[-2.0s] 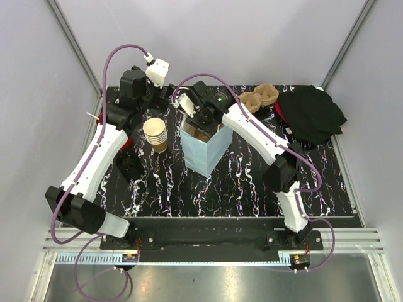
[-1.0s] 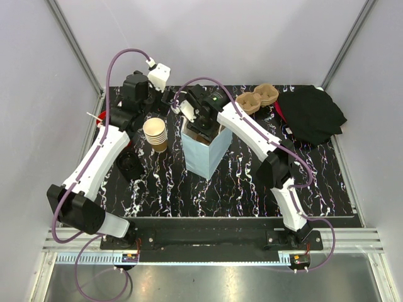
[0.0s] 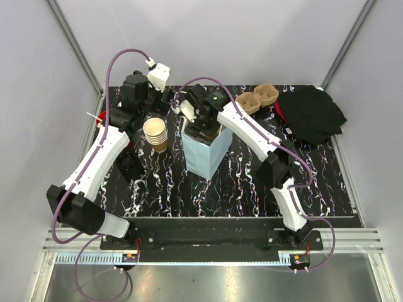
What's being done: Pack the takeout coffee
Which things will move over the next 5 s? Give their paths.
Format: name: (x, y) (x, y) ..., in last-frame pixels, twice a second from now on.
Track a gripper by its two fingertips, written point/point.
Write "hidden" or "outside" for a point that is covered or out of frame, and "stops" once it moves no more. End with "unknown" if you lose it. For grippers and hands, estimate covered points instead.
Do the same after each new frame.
light blue paper bag: (207, 137) (207, 137) (207, 137) (207, 137) (207, 137) (207, 137) (207, 137) (206, 137) (203, 132) (202, 122) (199, 110)
robot's left gripper: (144, 90)/(166, 101) (143, 90)/(166, 100) (143, 90)/(166, 100) (143, 90)/(166, 101) (144, 90)/(167, 101) (148, 88)/(169, 99) (151, 84)/(173, 97) (164, 92)/(176, 100) (173, 84)/(173, 84) (175, 71)/(175, 71) (174, 58)/(174, 58)
robot's right gripper: (207, 144)/(216, 129) (204, 137)/(215, 119) (208, 126)/(220, 106) (213, 119)/(227, 97) (237, 132)/(250, 109) (237, 139)/(247, 116) (231, 129)/(242, 104) (228, 122)/(233, 108) (227, 112)/(228, 111) (226, 100)/(226, 100) (226, 91)/(226, 91)

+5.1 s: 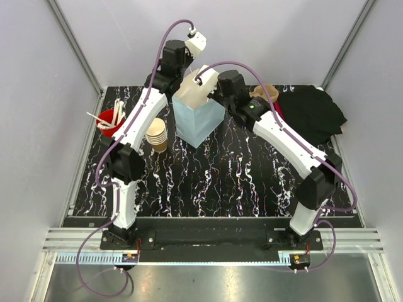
light blue paper bag: (199, 108) (202, 98) stops
robot's left gripper: (175, 56)/(175, 56) (176, 45)/(179, 48) (162, 38)/(182, 49) (121, 40)/(148, 50) (126, 90)/(148, 104) (141, 108)/(158, 124) (153, 121)/(166, 135) (158, 126)/(165, 134) (160, 130)/(165, 135) (161, 131)/(164, 134) (162, 132)/(162, 132)
robot's right gripper: (226, 90)/(226, 90) (232, 81)/(232, 81) (223, 86)/(239, 74) (235, 81)/(259, 66) (241, 134)/(257, 115) (244, 166)/(255, 146) stops

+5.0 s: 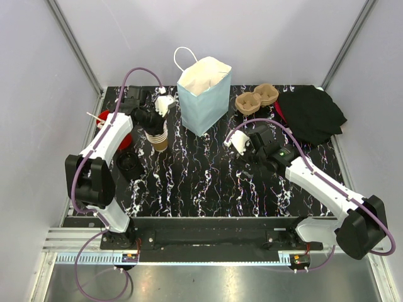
brown paper cup: (156, 130) (156, 130) (155, 128) (155, 129) (155, 129) (154, 123) (162, 119) (177, 118) (210, 143) (222, 149) (231, 153)
robot's left gripper: (162, 132)/(162, 132) (162, 131)/(162, 131) (160, 128)/(161, 130) (159, 130)/(161, 132) (160, 131)/(160, 131) (159, 126)/(159, 126) (157, 114)/(157, 114) (181, 120)/(181, 120) (214, 149)/(214, 149) (234, 157)/(234, 157) (240, 161)/(240, 161)
robot's right gripper: (244, 168)/(255, 149) (243, 169)/(253, 150) (242, 169)/(253, 150) (242, 169)/(253, 150) (242, 169)/(253, 150) (242, 169)/(252, 150) (242, 169)/(252, 150) (260, 151)/(277, 135) (292, 143)/(315, 137) (292, 145)/(315, 139) (293, 145)/(316, 140)

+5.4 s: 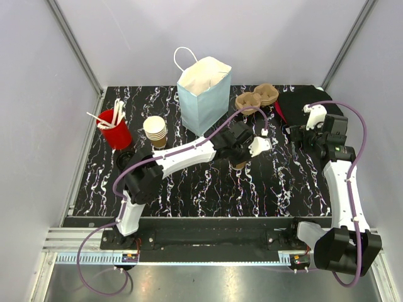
robot's left gripper: (243, 161)/(243, 161) (243, 158)/(245, 163) (228, 137)/(235, 159) (160, 126)/(175, 143) (128, 147)/(146, 159) (131, 154)/(144, 163) (134, 162)/(143, 167) (134, 162)/(140, 166) (135, 163)/(138, 164) stops

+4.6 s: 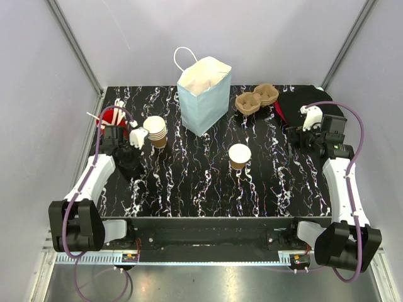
black cup lid: (127, 161) (127, 161) (127, 161) (127, 160) (127, 159) (129, 154) (150, 150) (190, 148) (208, 151) (215, 153) (217, 154)
robot's left gripper: (134, 163)/(137, 164) (134, 163)/(137, 164) (134, 163)/(136, 164) (134, 162)/(136, 163) (134, 161)/(135, 161) (134, 155)/(135, 156) (158, 158)/(158, 160) (192, 157)/(192, 159) (209, 162)/(209, 163) (217, 162)/(217, 163) (219, 164)/(219, 165)
robot's right gripper: (287, 147)/(308, 142) (286, 147)/(307, 142) (286, 147)/(307, 142) (286, 147)/(307, 142) (286, 148)/(306, 142) (283, 149)/(302, 143) (277, 148)/(292, 128) (264, 155)/(272, 129) (240, 157)/(245, 130) (231, 162)/(233, 136) (226, 168)/(225, 142)

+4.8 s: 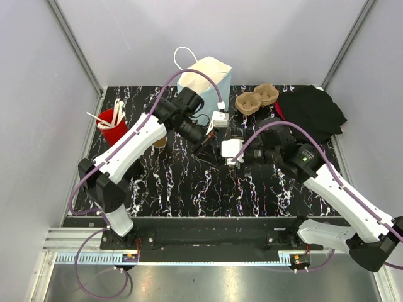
black cup lid: (217, 154) (217, 154) (217, 154) (215, 155) (221, 159) (237, 142) (238, 141) (238, 139) (237, 137) (237, 138) (236, 143)
robot's left gripper: (218, 163)/(218, 164) (220, 165)/(219, 166) (220, 162)/(219, 166) (215, 150)/(212, 168) (208, 149)/(207, 171) (216, 129)/(217, 148) (225, 127)/(223, 142) (233, 134)/(229, 150) (234, 139)/(231, 151) (234, 143)/(233, 147) (233, 147)/(233, 150)
robot's right gripper: (228, 166)/(228, 139) (223, 166)/(222, 148) (221, 166)/(221, 161) (223, 171)/(222, 166) (226, 168)/(225, 164) (243, 150)/(242, 147) (243, 147)/(243, 144) (243, 146)/(242, 143) (242, 144)/(241, 141) (241, 145)/(241, 142) (241, 140)/(245, 124)

